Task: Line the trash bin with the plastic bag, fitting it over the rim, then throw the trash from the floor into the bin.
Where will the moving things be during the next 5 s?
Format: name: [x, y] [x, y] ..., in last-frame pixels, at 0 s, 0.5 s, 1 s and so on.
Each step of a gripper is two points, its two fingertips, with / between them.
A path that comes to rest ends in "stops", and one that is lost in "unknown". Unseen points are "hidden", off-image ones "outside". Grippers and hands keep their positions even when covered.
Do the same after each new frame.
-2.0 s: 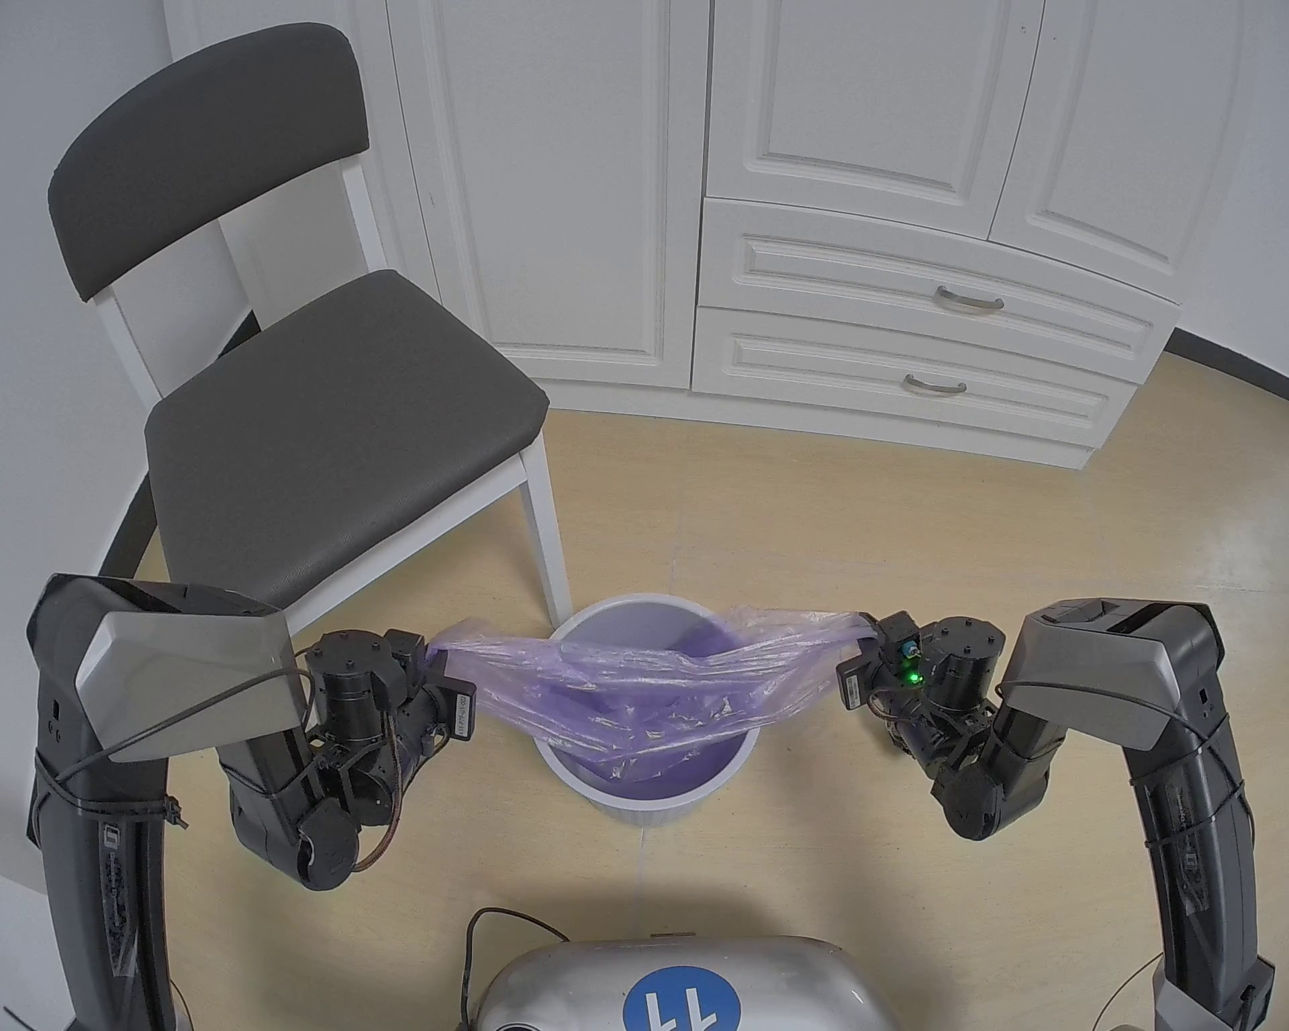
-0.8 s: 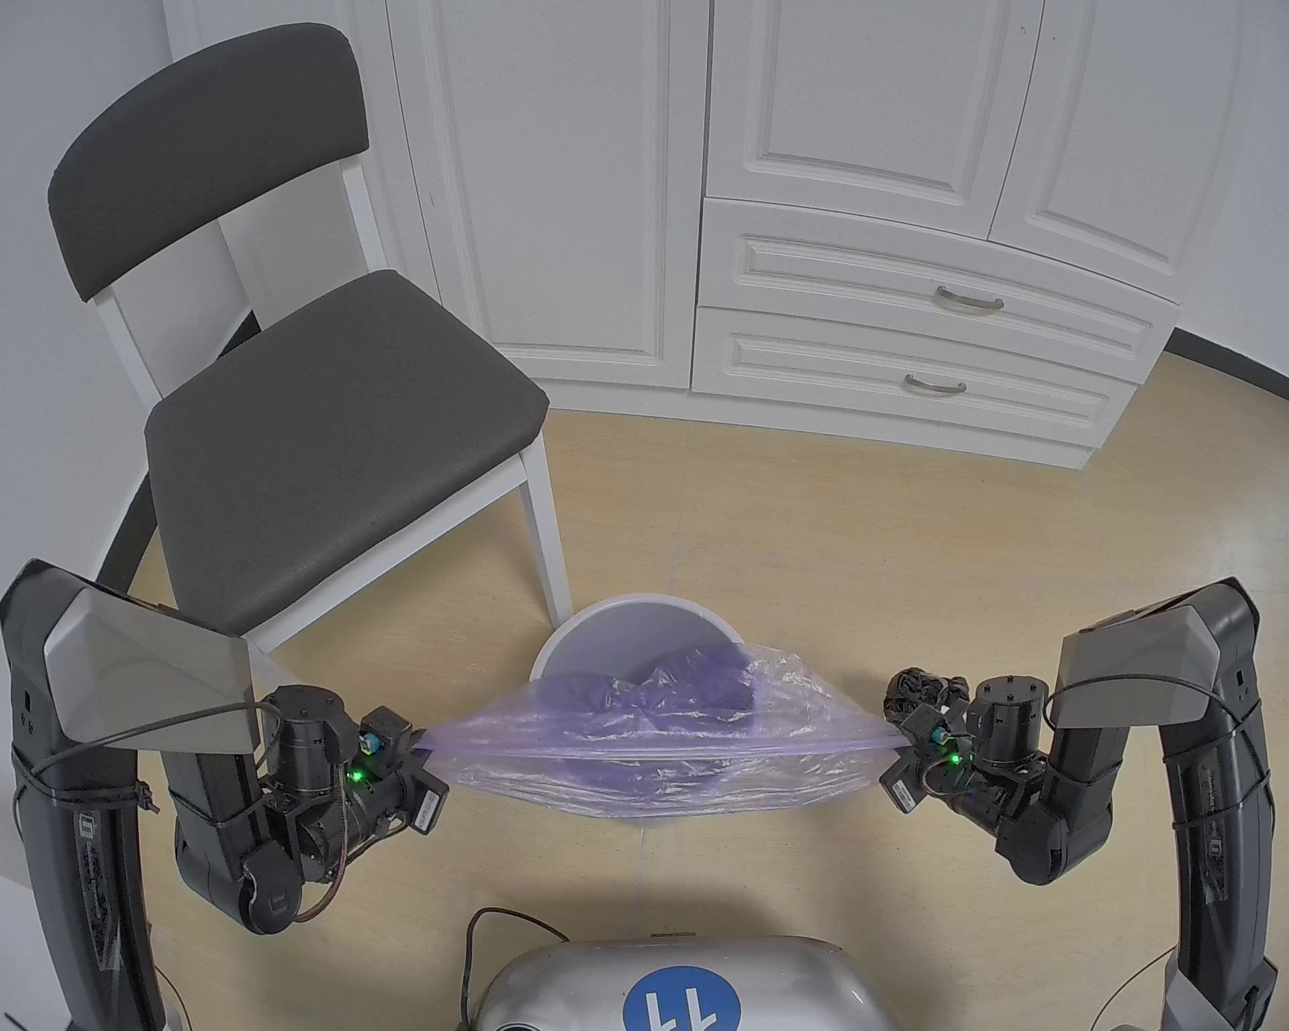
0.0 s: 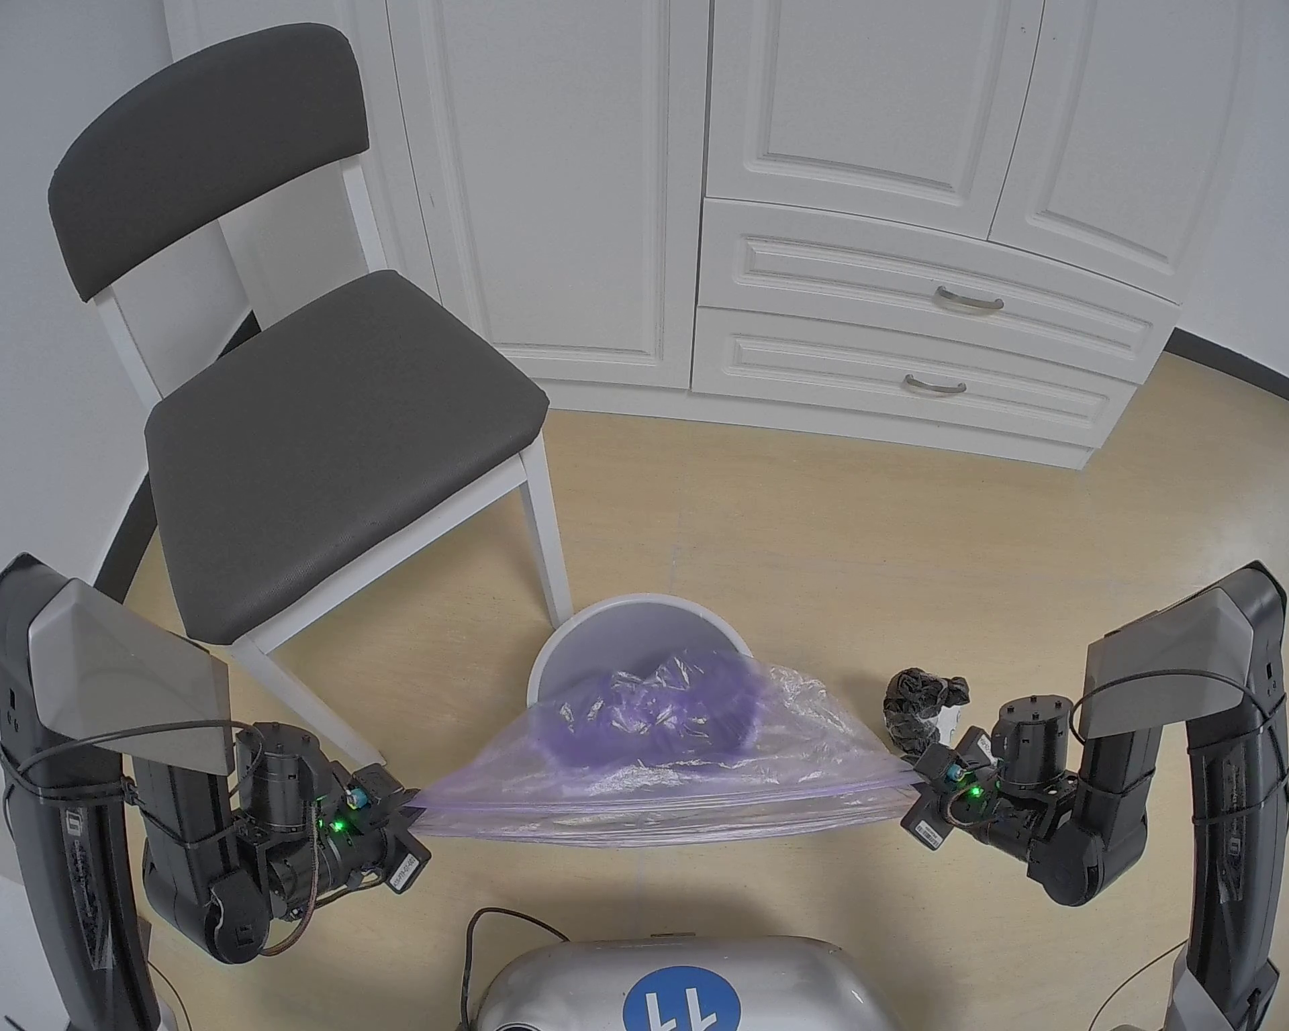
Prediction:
purple plastic bag: [667, 761] [664, 758] [659, 753] [657, 742] [657, 733] [654, 744] [655, 743] [657, 746] [654, 751] stops
robot's left gripper: [410, 796]/[414, 800] [434, 792]/[438, 795] [448, 757]/[453, 760] [442, 737]/[447, 740] [428, 744]/[433, 745] [429, 740]/[434, 743] [425, 731]/[430, 733] [422, 726]/[427, 728] [425, 727]/[430, 729] [409, 717]/[451, 733] [423, 740]/[499, 798]
robot's right gripper: [911, 767]/[915, 763] [896, 751]/[899, 747] [839, 713]/[843, 711] [836, 694]/[840, 692] [847, 694]/[850, 691] [810, 715]/[872, 681] [848, 743]/[885, 710] [902, 720]/[931, 703] [879, 670]/[929, 646] [770, 699]/[858, 649] [726, 805]/[811, 724]

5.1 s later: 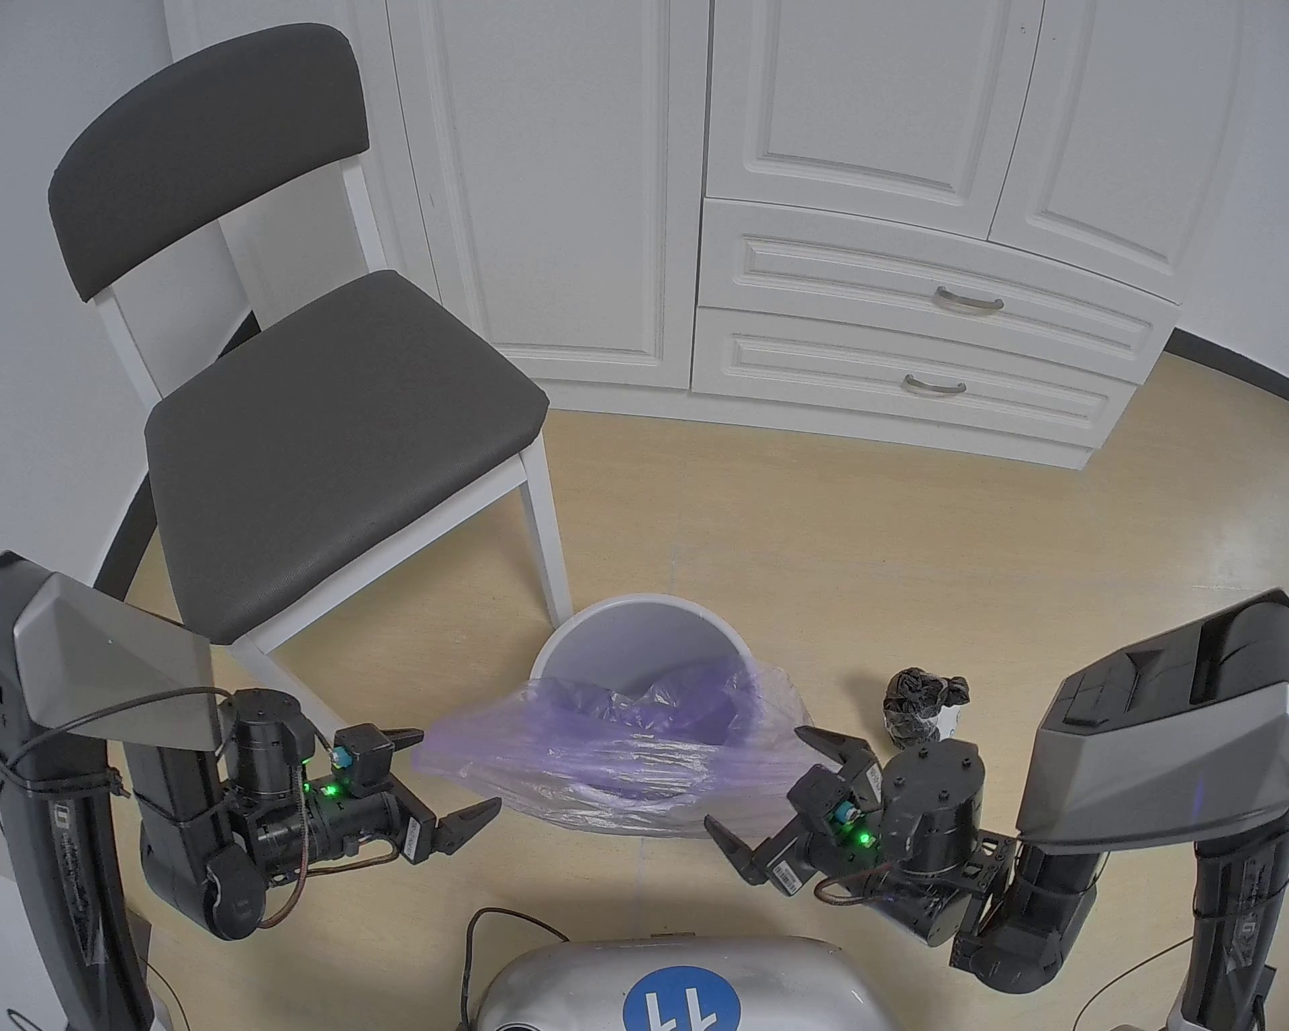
robot's left gripper: [418, 737]/[493, 801] [377, 664]/[461, 737] [308, 582]/[398, 649] [282, 562]/[373, 624] [281, 562]/[371, 623] [278, 556]/[368, 616] [280, 559]/[370, 618] stops
robot's right gripper: [713, 820]/[798, 736] [611, 799]/[687, 702] [645, 806]/[698, 712] [641, 787]/[692, 696] [637, 835]/[682, 741] [624, 814]/[672, 728] [625, 766]/[678, 683] [604, 727]/[660, 642] [608, 753]/[660, 669] [608, 758]/[658, 676] [613, 709]/[643, 664]

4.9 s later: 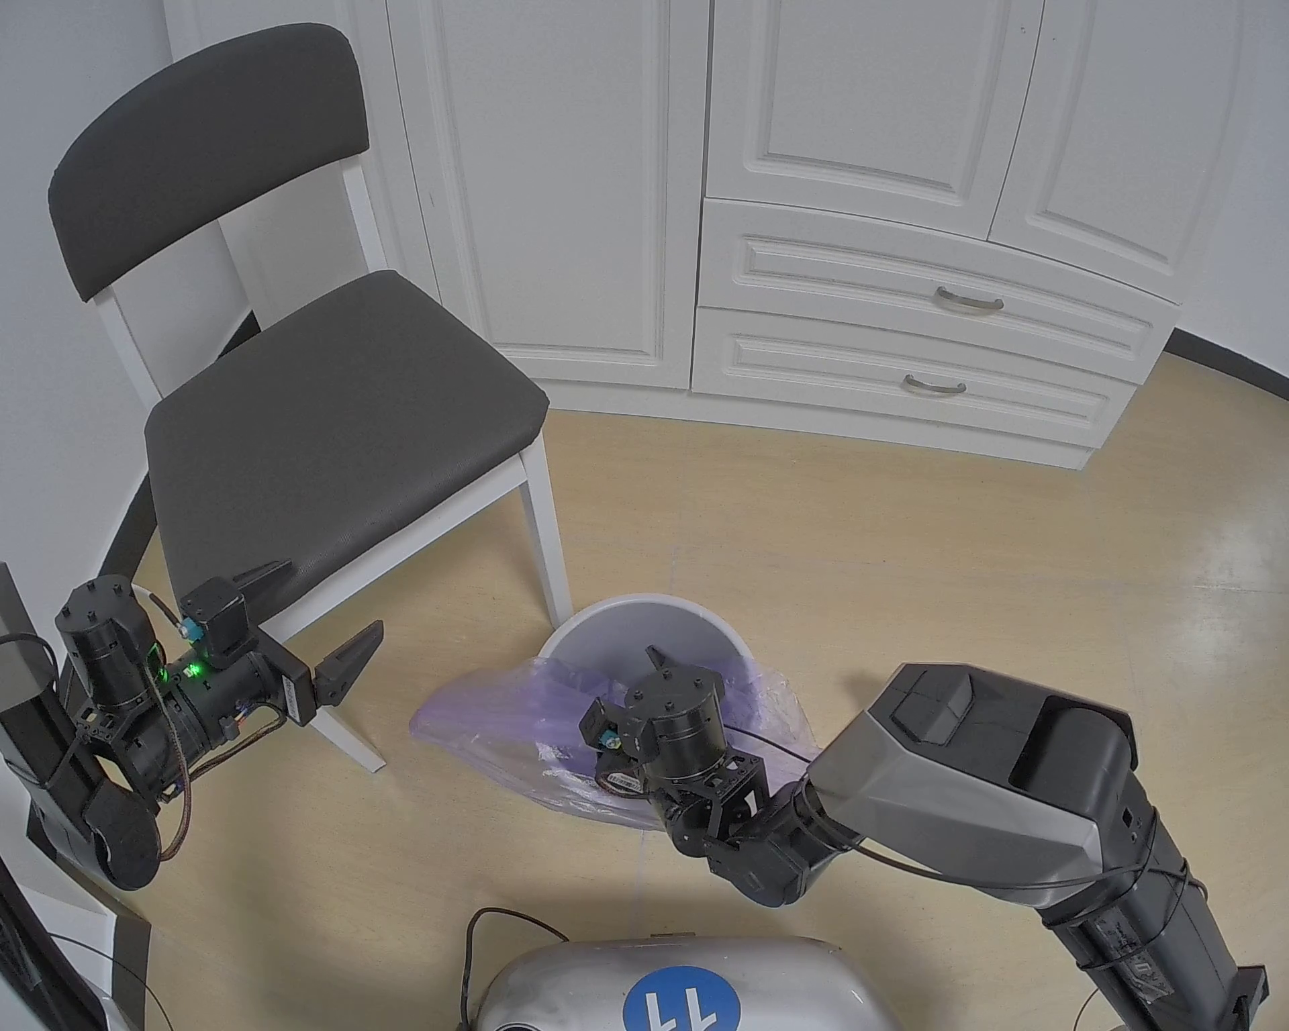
purple plastic bag: [637, 739] [632, 729] [644, 701] [650, 686] [649, 688] [647, 691] [647, 691] [647, 691] [647, 691] [659, 687] [671, 678]
robot's left gripper: [285, 565]/[373, 624] [288, 569]/[376, 629] [289, 571]/[377, 630] [291, 573]/[379, 632] [295, 579]/[382, 639] [308, 593]/[396, 656] [395, 636]/[490, 695] [465, 647]/[564, 679] [456, 633]/[549, 656] [447, 642]/[537, 661] [444, 634]/[532, 647]
robot's right gripper: [605, 724]/[652, 653] [634, 657]/[637, 653] [663, 558]/[666, 554] [686, 525]/[690, 522] [640, 545]/[711, 486] [664, 637]/[738, 561] [720, 670]/[823, 630] [714, 665]/[814, 643] [728, 656]/[821, 638] [760, 626]/[848, 616] [791, 563]/[876, 565]

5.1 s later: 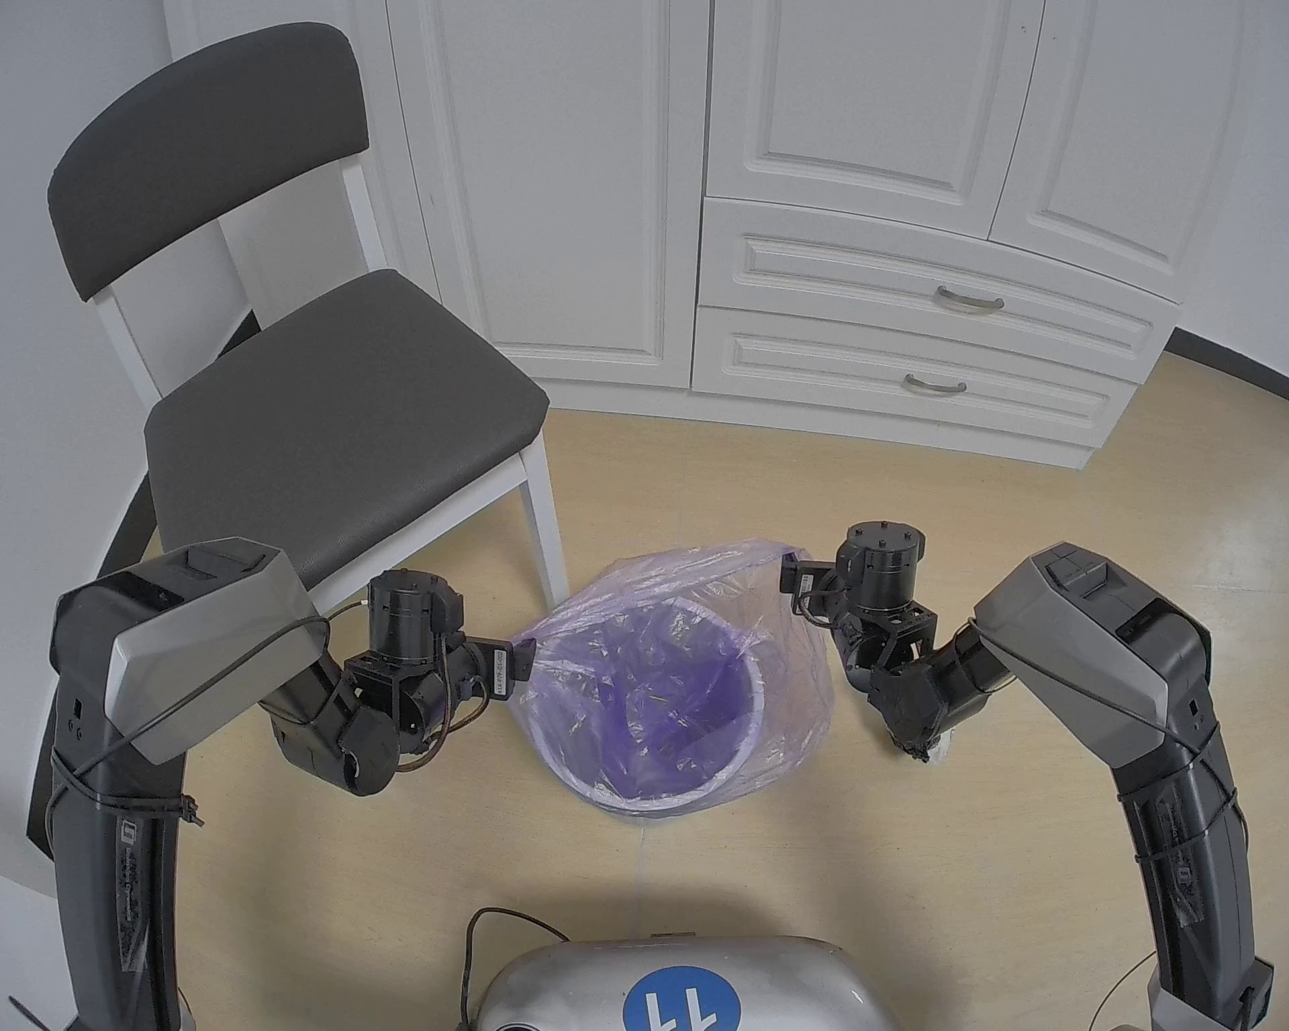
purple plastic bag: [673, 675] [664, 678] [663, 679] [663, 679] [663, 680] [662, 681] [661, 683] [657, 700] [655, 711] stops
robot's left gripper: [440, 630]/[527, 641] [429, 611]/[514, 611] [432, 606]/[515, 598] [436, 610]/[519, 600] [450, 617]/[537, 610] [448, 608]/[532, 597] [445, 605]/[525, 591] [441, 642]/[520, 629] [427, 646]/[508, 634] [408, 673]/[495, 681] [412, 691]/[498, 701]
robot's right gripper: [793, 552]/[877, 557] [744, 591]/[832, 593] [754, 567]/[838, 574] [762, 567]/[845, 576] [750, 613]/[836, 612] [756, 598]/[837, 605] [752, 590]/[830, 603] [758, 605]/[834, 617] [764, 598]/[840, 610] [773, 656]/[855, 657] [762, 695]/[842, 692]

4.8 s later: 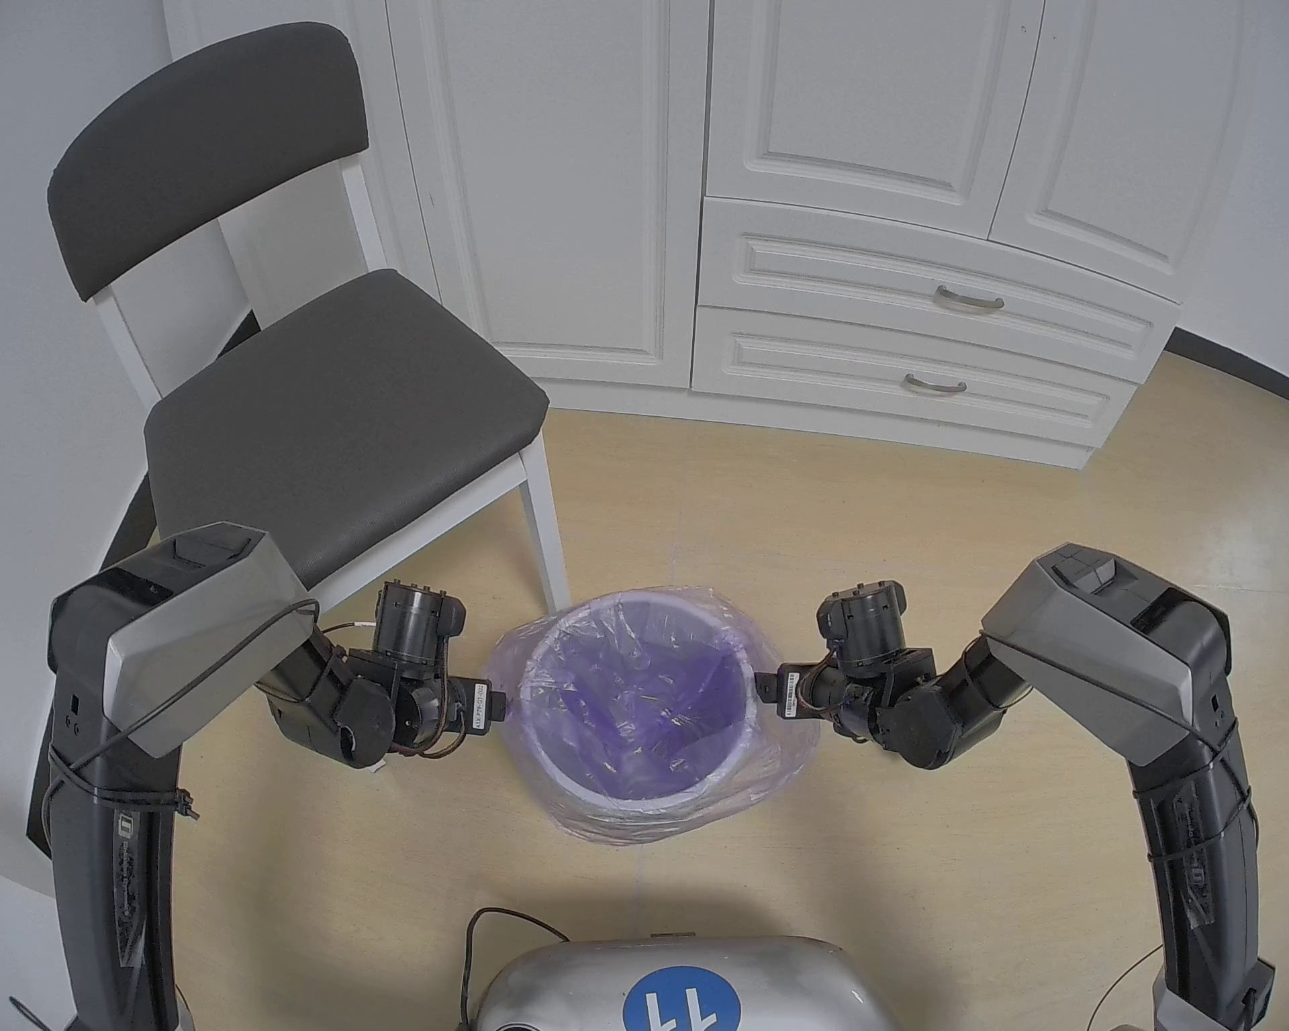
robot's left gripper: [411, 687]/[497, 697] [412, 692]/[498, 703] [420, 711]/[504, 723] [431, 713]/[513, 718] [417, 717]/[499, 723] [414, 724]/[495, 730] [423, 726]/[506, 735] [400, 705]/[484, 711] [398, 704]/[480, 710] [424, 690]/[505, 698] [417, 716]/[496, 716]
robot's right gripper: [761, 679]/[842, 677] [766, 706]/[845, 702] [776, 706]/[855, 701] [793, 694]/[872, 688] [800, 688]/[879, 681] [784, 705]/[863, 697] [761, 719]/[842, 711] [779, 698]/[863, 687] [770, 682]/[856, 671] [769, 666]/[857, 656] [743, 683]/[837, 666]

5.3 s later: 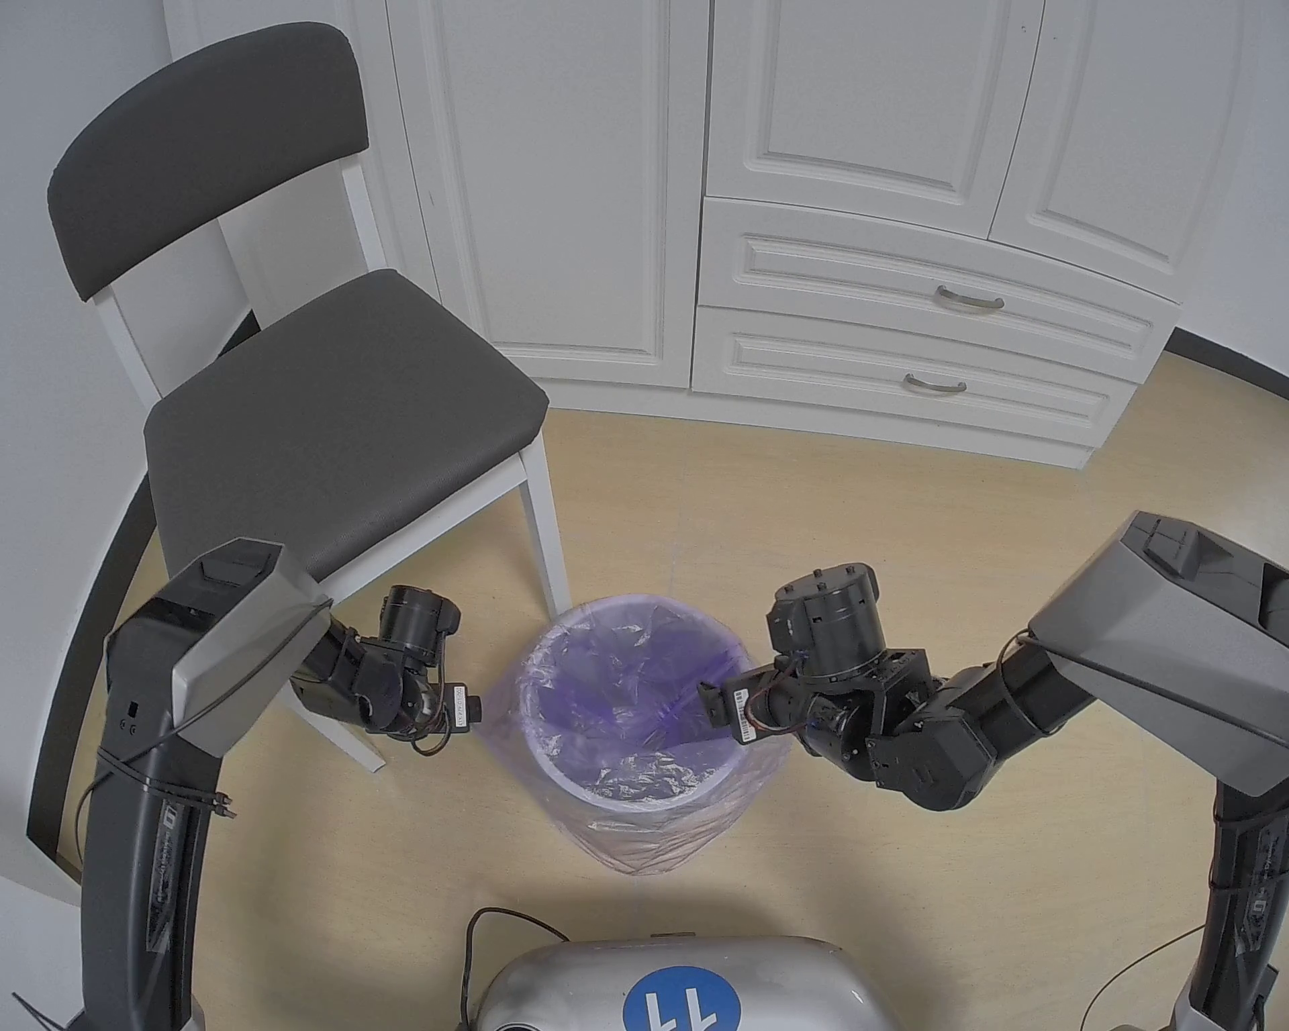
robot's left gripper: [389, 714]/[468, 712] [368, 691]/[448, 700] [364, 681]/[439, 701] [434, 702]/[511, 728] [436, 723]/[516, 736] [411, 723]/[496, 734] [396, 695]/[483, 714] [393, 691]/[481, 711] [389, 687]/[477, 707] stops
robot's right gripper: [708, 685]/[806, 652] [638, 676]/[736, 631] [618, 677]/[714, 633] [658, 657]/[758, 619] [640, 671]/[740, 629] [636, 676]/[716, 608] [650, 719]/[715, 648] [664, 776]/[724, 697] [620, 772]/[685, 690] [616, 717]/[687, 652] [627, 731]/[694, 668]

